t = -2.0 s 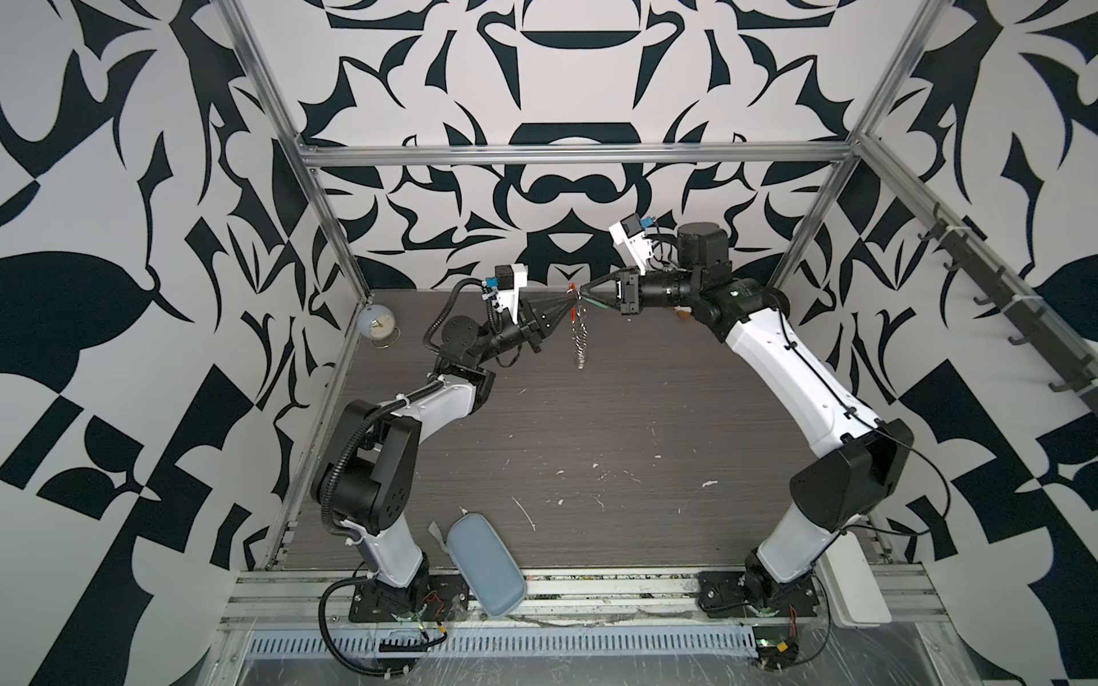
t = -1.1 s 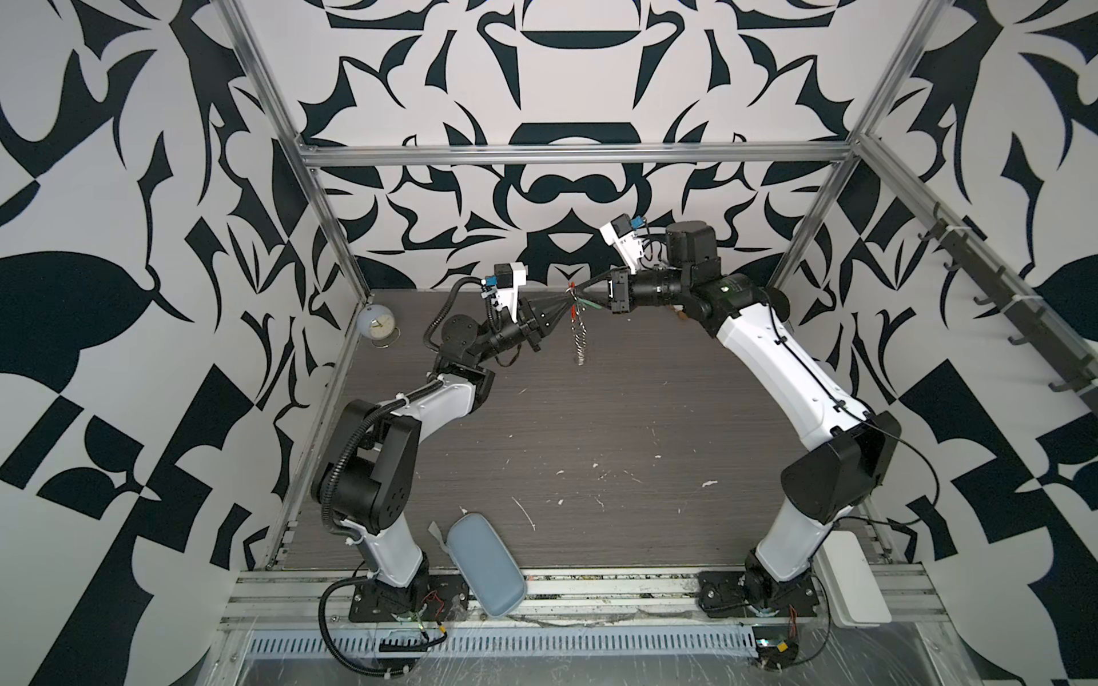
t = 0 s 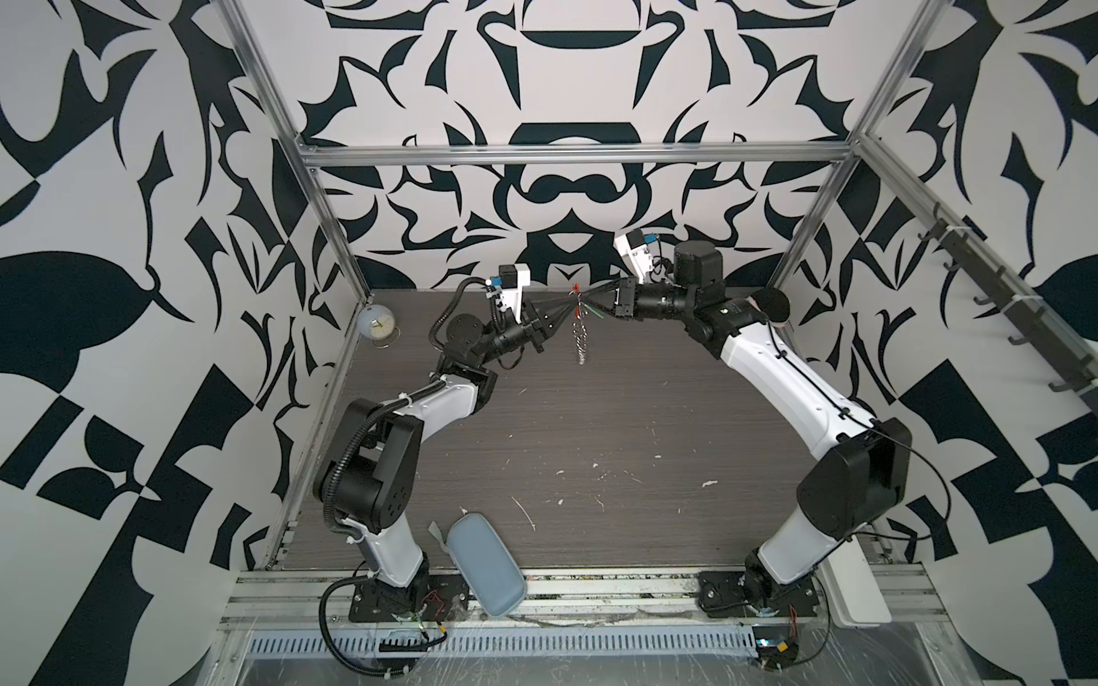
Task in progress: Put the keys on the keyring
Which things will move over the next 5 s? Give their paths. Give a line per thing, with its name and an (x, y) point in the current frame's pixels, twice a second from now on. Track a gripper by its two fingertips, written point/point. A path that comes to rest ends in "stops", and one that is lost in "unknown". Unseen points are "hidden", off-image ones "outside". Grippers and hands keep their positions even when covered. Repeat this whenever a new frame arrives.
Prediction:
red-capped key: (576, 297) (571, 274) (575, 295) (575, 294) (575, 292) (574, 289) (573, 283) (572, 279) (577, 296) stops
right gripper: (580, 293)/(580, 298) (585, 295)/(587, 300) (600, 281)/(602, 286) (592, 281)/(593, 286) (583, 281)/(584, 286) (579, 282)/(579, 287) (581, 282)/(583, 287) (589, 280)/(589, 285) (599, 265)/(599, 271) (582, 273)/(582, 278) (585, 279)/(585, 284)

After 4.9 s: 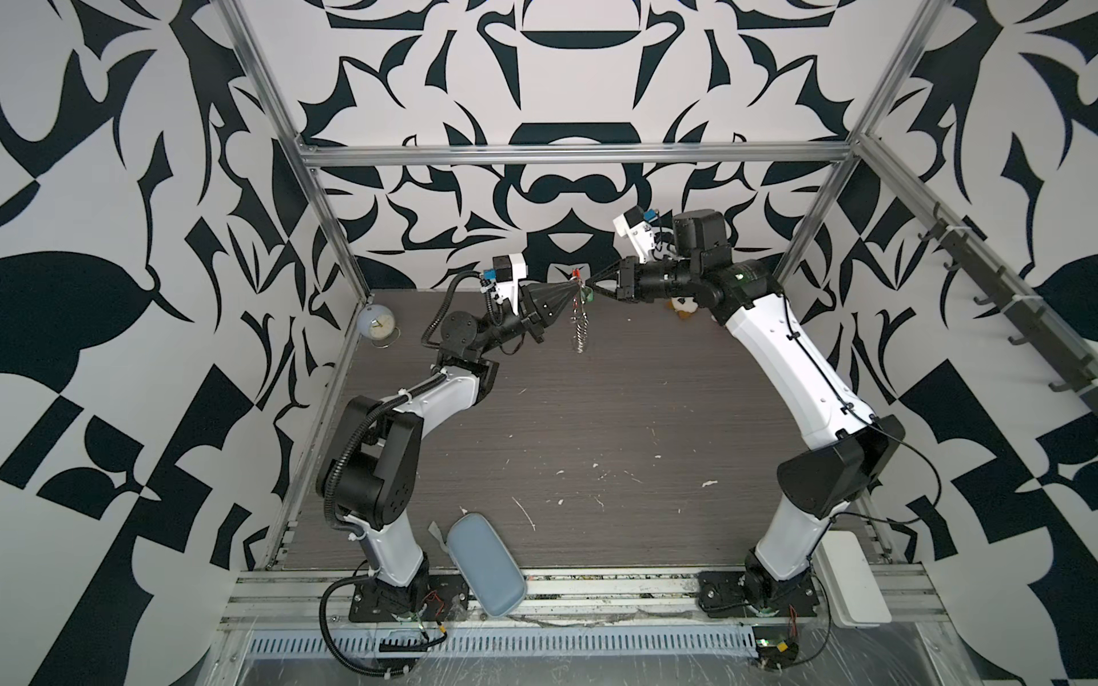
red-capped key: (576, 290) (578, 293) (574, 292) (570, 283) (568, 274) (560, 271) (559, 271) (569, 268) (570, 273) (579, 300) (580, 304)
green-capped key: (587, 295) (588, 296) (587, 291) (583, 287) (577, 278) (574, 272) (576, 271) (578, 274) (575, 288) (583, 298) (584, 300)
right gripper: (585, 280)/(585, 285) (585, 278)/(585, 283) (589, 279)/(589, 284) (581, 278)/(582, 283) (574, 277)/(575, 283) (571, 276)/(573, 282) (574, 279)/(576, 284) (573, 289)/(572, 298) (602, 259)/(602, 268) (584, 265)/(584, 273) (577, 271)/(578, 280)

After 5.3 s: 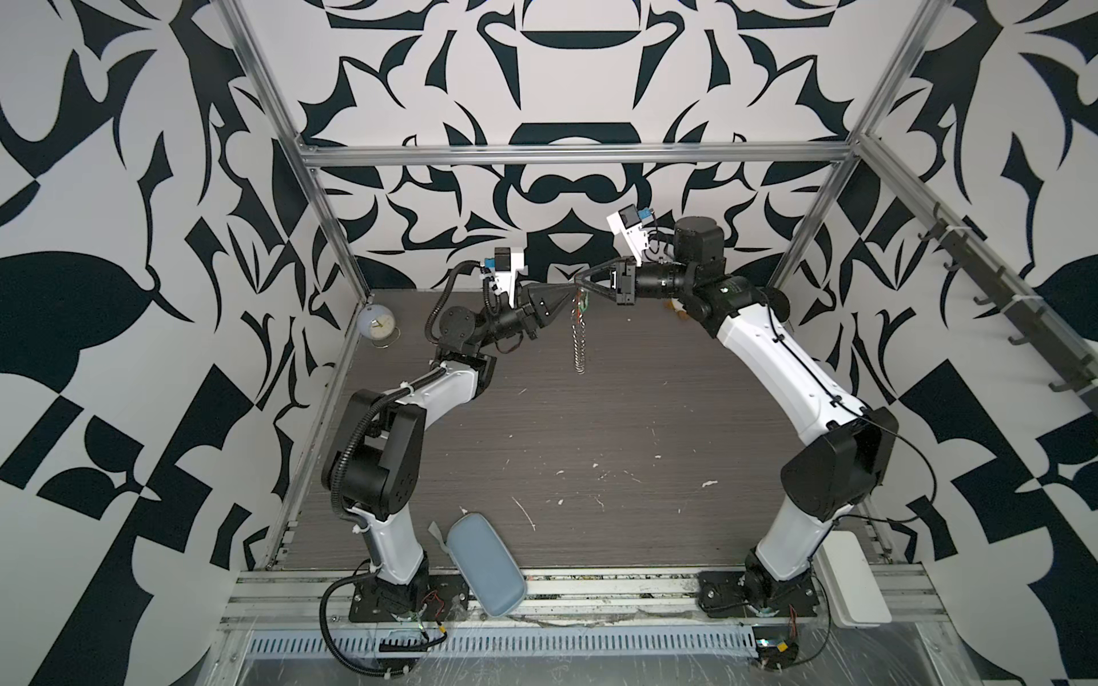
red-capped key: (580, 305) (575, 280) (579, 298) (590, 315) (599, 326) (572, 330) (570, 324) (570, 311) (566, 301) (565, 291) (567, 287)
green-capped key: (585, 302) (583, 298) (580, 305) (582, 313) (589, 321) (580, 325) (579, 324) (583, 320) (582, 311) (580, 298) (579, 295)
left gripper: (575, 285)/(576, 292) (571, 283)/(573, 293) (569, 283)/(571, 293) (568, 286)/(569, 296) (570, 301)/(570, 307) (575, 308)/(575, 314) (575, 309)/(575, 315) (578, 310)/(578, 315) (579, 303)/(580, 308) (578, 291)/(580, 296) (579, 289)/(581, 294)
right gripper: (575, 274)/(576, 283) (575, 276)/(576, 283) (575, 284)/(575, 290) (577, 292)/(578, 298) (582, 302)/(584, 307) (576, 306)/(578, 311) (573, 306)/(575, 311) (596, 283)/(597, 290) (604, 274)/(607, 282) (593, 283)/(598, 292) (588, 283)/(593, 293)

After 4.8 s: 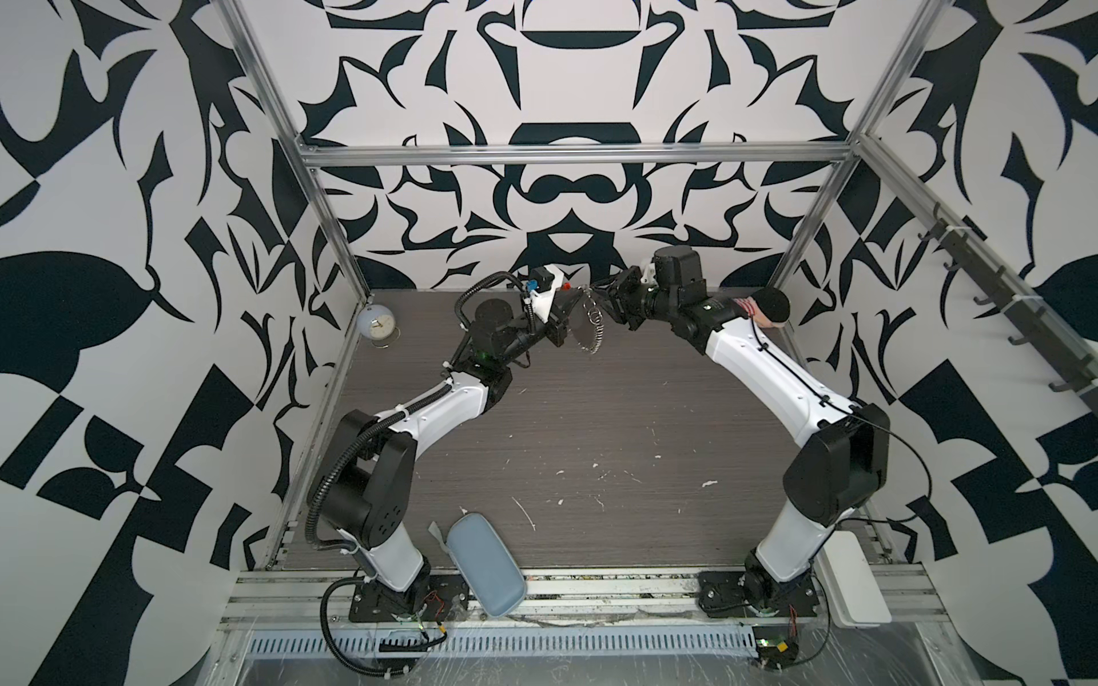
large metal keyring: (585, 321) (578, 321) (581, 315) (567, 318) (571, 323) (569, 321) (566, 316) (566, 323) (572, 321) (573, 321) (564, 345)
red-capped key: (566, 288) (568, 284) (571, 276) (554, 280) (560, 281) (564, 288) (567, 296) (563, 306) (566, 303) (580, 298) (569, 321)
green-capped key: (580, 295) (578, 295) (578, 289) (564, 282) (572, 289) (574, 295) (575, 301) (572, 302) (573, 299) (576, 300) (576, 327)
right gripper: (590, 283)/(595, 293) (584, 284)/(590, 293) (586, 283)/(590, 291) (605, 256)/(605, 264) (576, 266)/(576, 273) (568, 270)/(569, 277) (566, 274)/(568, 281) (569, 277)/(571, 284) (571, 275)/(573, 283) (575, 278)/(576, 283) (566, 305)/(567, 310)

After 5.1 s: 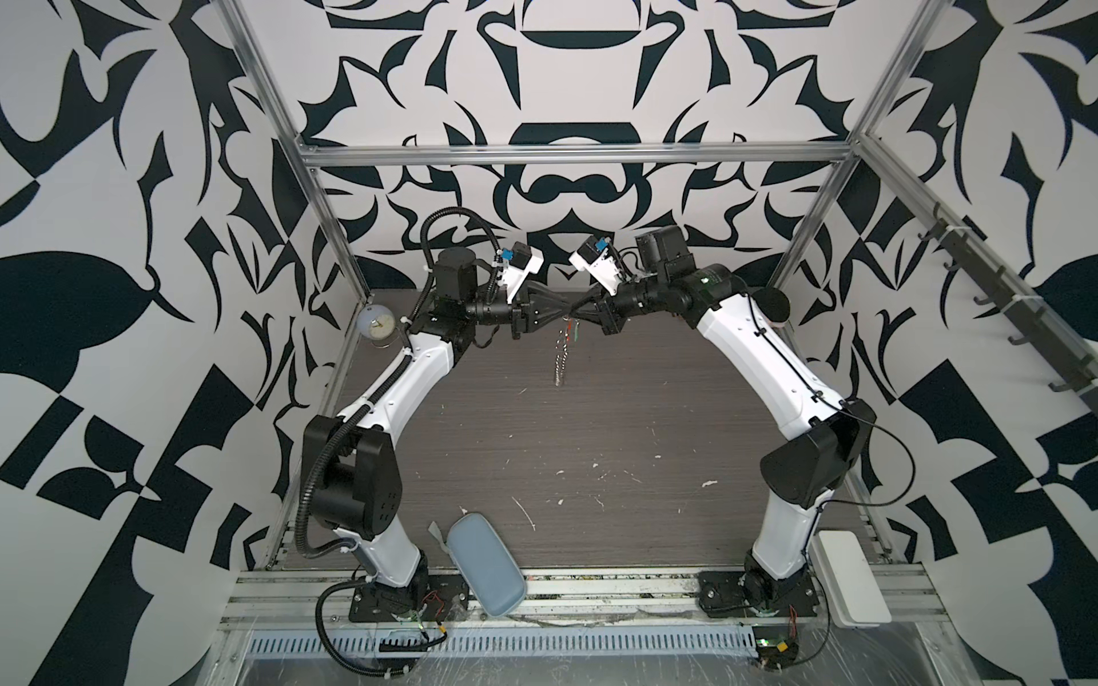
large metal keyring: (563, 348) (566, 348) (559, 352) (561, 350) (563, 348) (567, 338) (571, 327) (573, 323) (569, 321) (559, 314) (539, 300)
red-capped key: (568, 324) (571, 328) (566, 331) (564, 329) (561, 328) (556, 323) (552, 318) (554, 310) (557, 293) (561, 302) hidden
green-capped key: (576, 331) (573, 331) (570, 331) (570, 329) (570, 328) (570, 316) (571, 304) (571, 298) (570, 299) (568, 304) hidden
left gripper: (571, 302)/(571, 310) (566, 312)/(566, 317) (563, 312)/(563, 317) (562, 311)/(562, 316) (561, 310)/(561, 316) (564, 302)/(564, 308) (566, 295)/(566, 300) (570, 289)/(570, 295) (568, 285)/(569, 290) (562, 274)/(564, 280) (552, 264)/(558, 271)
right gripper: (564, 309)/(566, 314) (564, 310)/(566, 316) (561, 312)/(563, 317) (559, 310)/(562, 316) (558, 307)/(561, 314) (566, 299)/(568, 306) (573, 291)/(575, 298) (577, 288)/(579, 294) (573, 289)/(574, 295) (560, 290)/(562, 296) (542, 297)/(544, 305)

